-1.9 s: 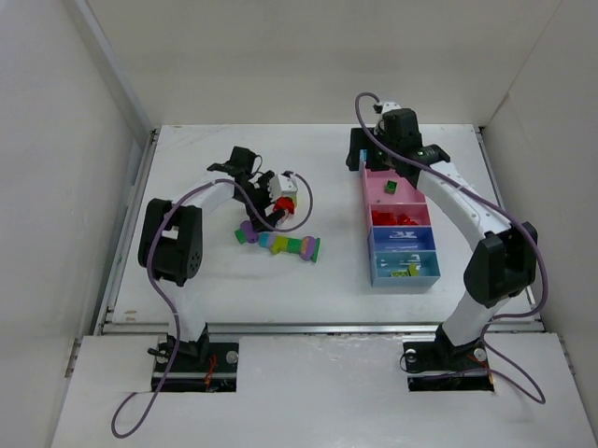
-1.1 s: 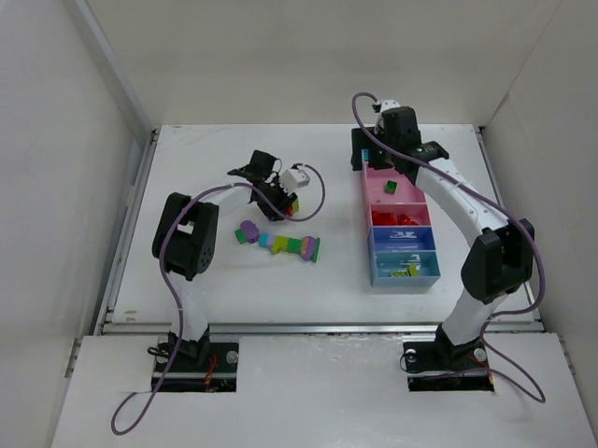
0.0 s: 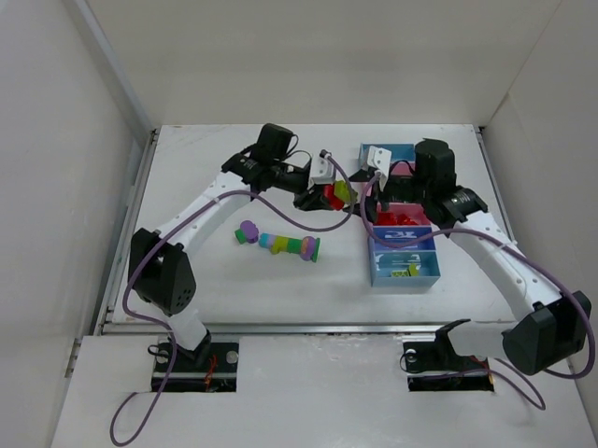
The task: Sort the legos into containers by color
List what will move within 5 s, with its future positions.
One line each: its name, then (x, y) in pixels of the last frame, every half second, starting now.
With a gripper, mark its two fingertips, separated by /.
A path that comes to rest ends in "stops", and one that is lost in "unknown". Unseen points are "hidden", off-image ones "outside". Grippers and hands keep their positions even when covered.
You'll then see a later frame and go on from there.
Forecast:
lime green lego piece: (345, 191) (359, 191) (378, 191) (376, 199) (364, 196) (343, 181) (362, 186) (380, 191) hidden hidden (389, 265)
red lego brick: (334, 196) (350, 198) (369, 200) (366, 208) (353, 203) (330, 186) hidden hidden hidden hidden hidden
rounded red lego with printed face: hidden hidden (310, 202) (294, 221) hidden (284, 230) stops
robot's left gripper: (337, 197)/(336, 207) (334, 202)/(333, 212) (321, 193)/(322, 202) (294, 227)/(295, 239) (304, 190)/(304, 224) (332, 169)/(335, 207) (327, 183)/(329, 194) (316, 181)/(320, 191) (316, 183)/(320, 193) (316, 182)/(320, 192) (329, 188)/(331, 199)
robot's right gripper: (341, 208)/(346, 180) (340, 205)/(342, 193) (379, 198)/(386, 190) (373, 207)/(380, 199) (366, 207)/(373, 200) (335, 183)/(342, 179) (328, 186)/(334, 182) (373, 192)/(382, 189) (393, 240)/(398, 231) (393, 269)/(399, 247) (376, 228)/(391, 194)

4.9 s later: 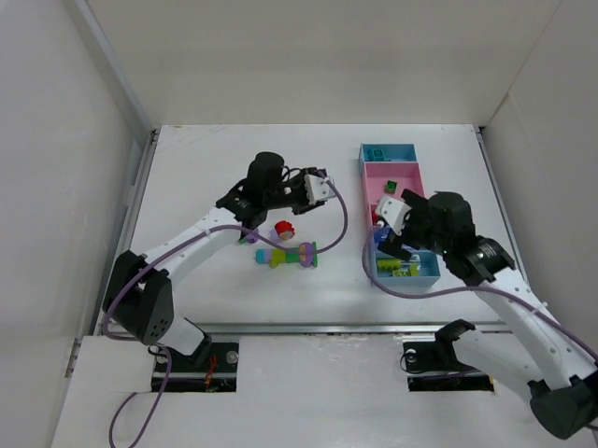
red lego brick: hidden (331, 203) (332, 205) (331, 200) (329, 199) (329, 204) (328, 204) (327, 202) hidden (378, 220) (380, 219)
robot's left gripper: (324, 186)/(327, 197) (338, 200)/(336, 212) (338, 204)/(336, 215) (337, 197)/(336, 209) (335, 197)/(334, 209) (333, 201)/(331, 213) (332, 201)/(331, 213) (331, 197)/(329, 213) (318, 181)/(323, 217) (297, 168)/(309, 201) (285, 158)/(305, 187)
robot's right gripper: (384, 238)/(399, 206) (343, 223)/(348, 191) (335, 217)/(337, 186) (329, 214)/(330, 193) (329, 211)/(331, 192) (334, 214)/(338, 185) (331, 218)/(333, 193) (329, 211)/(330, 199) (386, 203)/(388, 192) (401, 213)/(402, 202) (403, 222)/(405, 197)

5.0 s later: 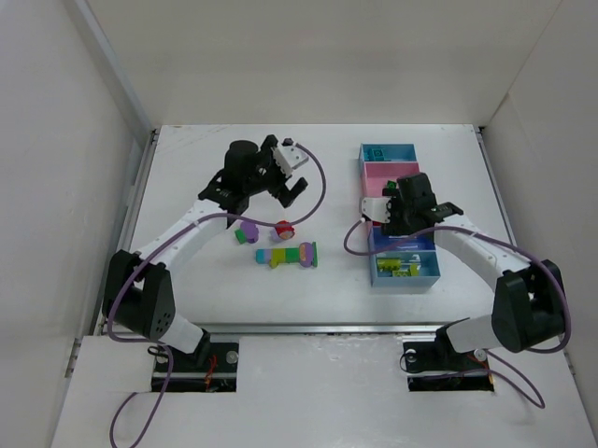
rounded red lego with printed face: (284, 230) (284, 230) hidden (287, 232) (301, 220) (315, 206) (319, 200) (318, 201) (317, 203) (322, 201) (366, 183)
small lavender lego brick: (276, 235) hidden hidden hidden hidden hidden hidden (309, 206) (307, 207) hidden (303, 206)
robot's left gripper: (285, 158)/(305, 187) (286, 185)/(288, 216) (287, 222)/(279, 246) (284, 226)/(284, 236) (290, 217)/(290, 227) (312, 194)/(311, 205) (317, 195)/(315, 206) (317, 188)/(310, 219) (310, 190)/(310, 222) (313, 200)/(314, 211) (313, 195)/(313, 205)
robot's right gripper: (403, 222)/(405, 198) (403, 202)/(414, 171) (365, 187)/(386, 156) (358, 186)/(381, 158) (356, 187)/(379, 158) (322, 218)/(329, 185) (313, 215)/(316, 191) (315, 209)/(316, 197) (313, 211)/(314, 199) (314, 208)/(315, 196) (372, 183)/(378, 172)

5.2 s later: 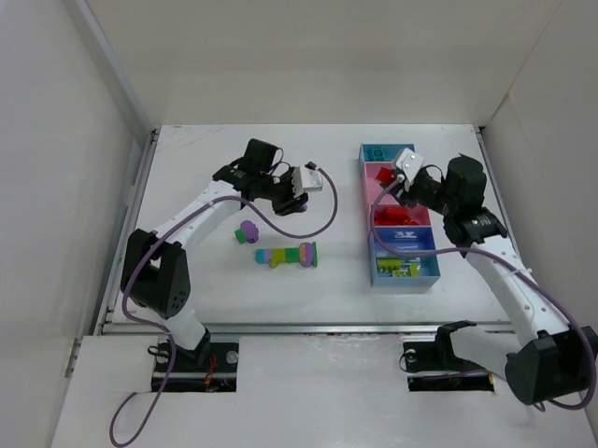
rounded red lego with printed face: (385, 175) (393, 209) (395, 214) (395, 216) (395, 216) (395, 216) (395, 216) (395, 216) hidden (395, 217) (395, 217)
small lavender lego brick: (303, 206) hidden hidden (328, 191) (332, 186) (343, 186) (371, 213) (388, 234) (387, 241) stops
robot's left gripper: (304, 199)/(305, 209) (308, 193)/(310, 202) (311, 189)/(313, 198) (329, 187)/(329, 197) (336, 184)/(335, 195) (346, 178)/(346, 189) (380, 206)/(379, 216) (390, 229)/(389, 238) (393, 218)/(391, 250) (338, 138)/(357, 166) (239, 198)/(253, 224)
robot's right gripper: (381, 182)/(388, 171) (404, 210)/(407, 200) (408, 221)/(414, 191) (369, 187)/(378, 159) (336, 199)/(338, 175) (374, 178)/(395, 153) (402, 157)/(435, 142) (419, 166)/(456, 156) (417, 166)/(454, 154) (401, 150)/(436, 131) (338, 172)/(361, 147)

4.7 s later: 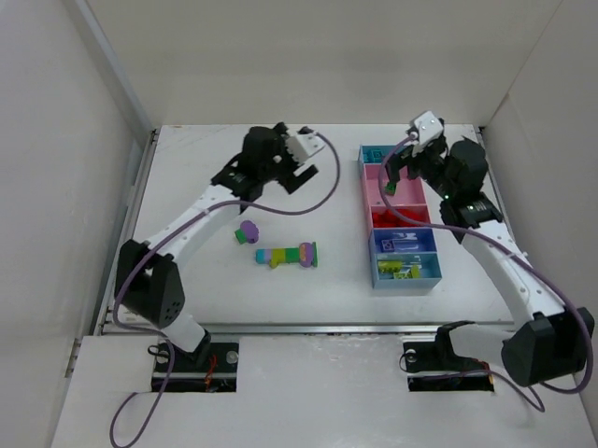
rounded purple lego: (249, 231) (249, 231) (250, 231) (268, 210) (309, 177) (345, 175) (381, 173) hidden hidden hidden (387, 249)
small green lego brick: (240, 236) hidden hidden hidden hidden hidden hidden hidden hidden hidden (342, 193)
robot's left gripper: (283, 146)/(303, 173) (232, 212)/(245, 239) (235, 222)/(244, 244) (243, 218)/(246, 226) (311, 163)/(314, 174) (322, 167)/(325, 178) (309, 172)/(314, 182) (298, 199)/(302, 208) (297, 199)/(302, 208) (300, 200)/(304, 209) (340, 188)/(342, 197)
robot's right gripper: (379, 155)/(409, 133) (333, 169)/(356, 144) (332, 164)/(356, 140) (333, 162)/(357, 138) (336, 142)/(356, 127) (325, 174)/(331, 169) (362, 181)/(369, 177) (400, 220)/(404, 208) (392, 247)/(392, 235) (390, 239)/(395, 206) (399, 172)/(436, 160)

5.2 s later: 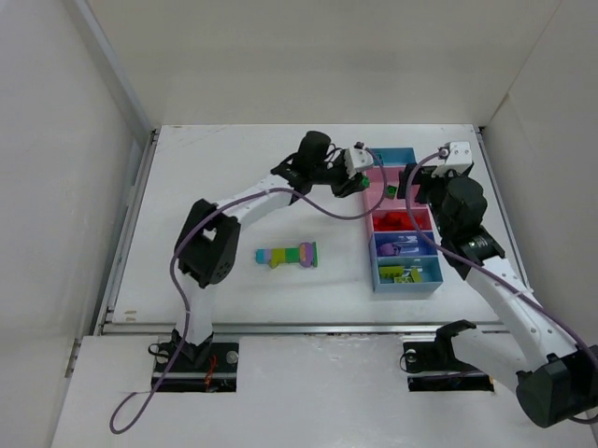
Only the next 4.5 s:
small green lego brick: (364, 182) hidden (377, 191) stops
long multicolored lego stack: (287, 256) (287, 256) (287, 256) (287, 256) (287, 256) (288, 254) (292, 204) (297, 190) stops
robot's left gripper: (362, 178)/(365, 187) (379, 176)/(387, 201) (354, 143)/(364, 173) (301, 239)/(296, 270) (311, 242)/(306, 273) (314, 243)/(312, 262) (313, 181)/(318, 204) (315, 168)/(322, 194) stops
robot's right gripper: (402, 169)/(437, 167) (412, 155)/(449, 157) (403, 159)/(439, 156) (372, 177)/(403, 165) (376, 182)/(409, 171) (381, 185)/(415, 175) (379, 153)/(413, 139) (324, 178)/(340, 164) (315, 175)/(328, 165) (317, 172)/(319, 171)

